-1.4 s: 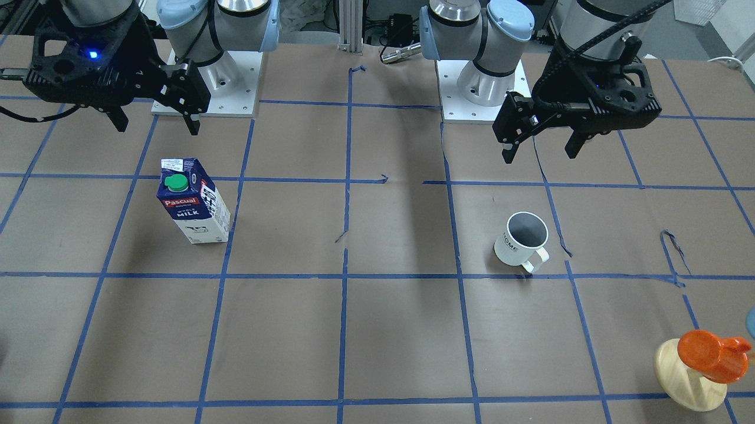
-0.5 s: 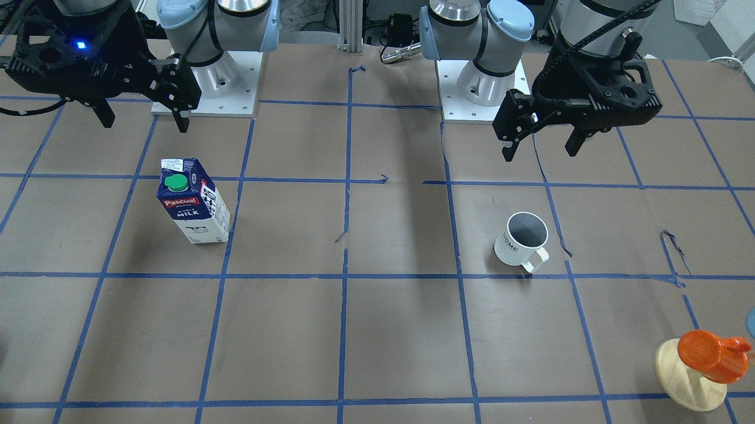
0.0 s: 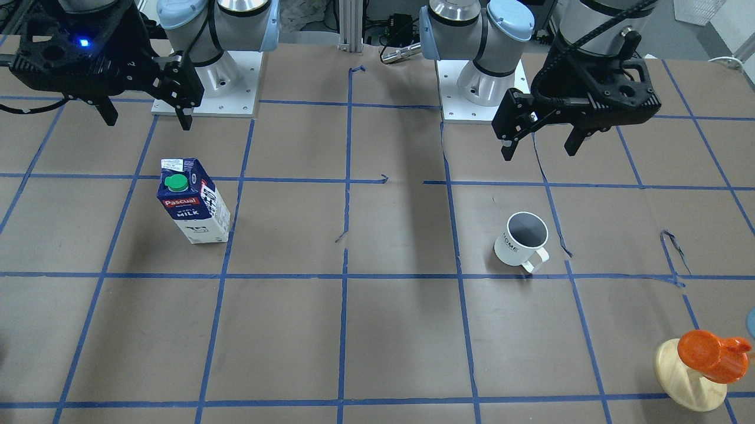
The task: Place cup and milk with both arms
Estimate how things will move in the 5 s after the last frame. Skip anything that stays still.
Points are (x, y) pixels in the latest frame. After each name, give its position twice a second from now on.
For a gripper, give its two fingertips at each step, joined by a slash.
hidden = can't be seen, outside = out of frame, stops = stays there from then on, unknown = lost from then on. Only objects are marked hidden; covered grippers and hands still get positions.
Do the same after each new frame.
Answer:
white mug: (521, 241) (521, 241) (521, 241) (521, 241) (521, 241) (521, 241) (520, 243) (511, 252) (490, 269) (406, 286) (379, 292)
robot's left gripper: (565, 152)/(507, 157) (564, 153)/(506, 157) (564, 155)/(507, 160) (587, 189)/(536, 191) (583, 221)/(542, 222) (564, 234)/(526, 234) (546, 241)/(530, 241) (536, 243)/(534, 243) (511, 262)/(509, 262) (427, 278)/(425, 278) (383, 293)/(381, 293)
robot's right gripper: (186, 126)/(118, 122) (188, 128)/(120, 124) (189, 134)/(122, 130) (197, 155)/(136, 155) (195, 172)/(142, 174) (199, 175)/(147, 177) (199, 175)/(147, 177) (186, 175)/(131, 176) (179, 156)/(118, 154) (194, 152)/(134, 150) (191, 154)/(132, 147)

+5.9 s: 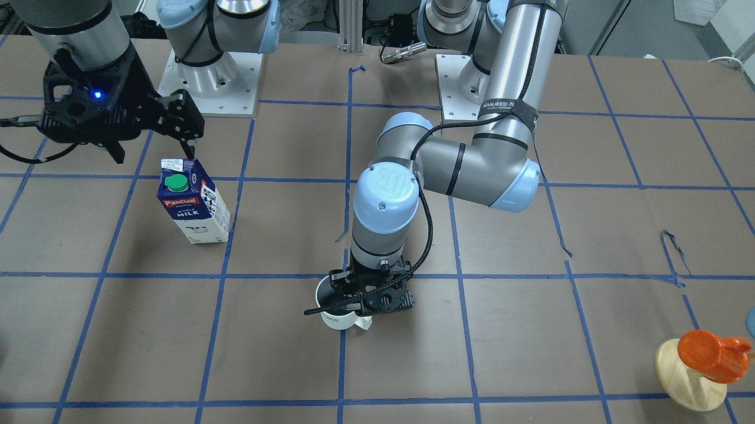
blue and white milk carton: (195, 201) (195, 201) (195, 201) (195, 201) (195, 201) (192, 204) (183, 213) (215, 240) (249, 269) (273, 286) (288, 290)
robot's left gripper: (378, 295)/(359, 298) (463, 276)/(412, 283) (537, 215)/(480, 220) (566, 178)/(508, 183) (579, 173)/(520, 176) stops
robot's right gripper: (190, 155)/(126, 159) (195, 159)/(133, 161) (209, 171)/(156, 173) (202, 180)/(152, 183) (206, 181)/(162, 181) (197, 183)/(175, 183) (188, 188)/(167, 189) (185, 228)/(161, 228) (240, 262)/(216, 261) (287, 262)/(265, 259) (301, 267)/(278, 265)

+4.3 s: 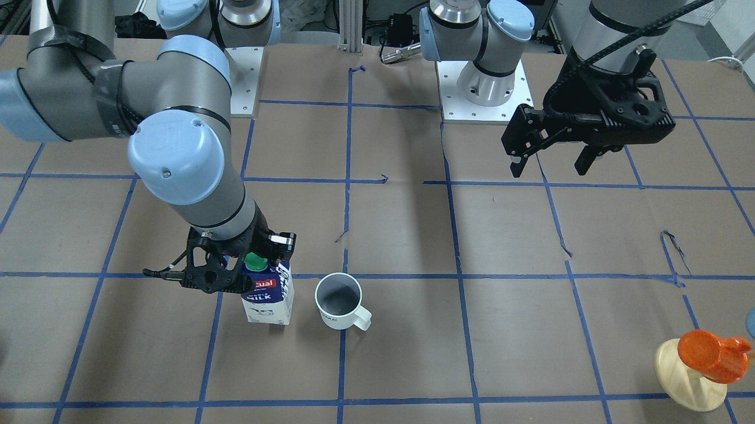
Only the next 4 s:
blue and white milk carton: (267, 284) (281, 288) (295, 292) stops
robot's right gripper: (273, 260)/(249, 258) (295, 265)/(273, 263) (303, 268)/(280, 266) (301, 267)/(276, 265) (302, 266)/(274, 263) (307, 258)/(255, 254) (268, 203)/(210, 198) (220, 140)/(156, 140) (193, 131)/(128, 131)

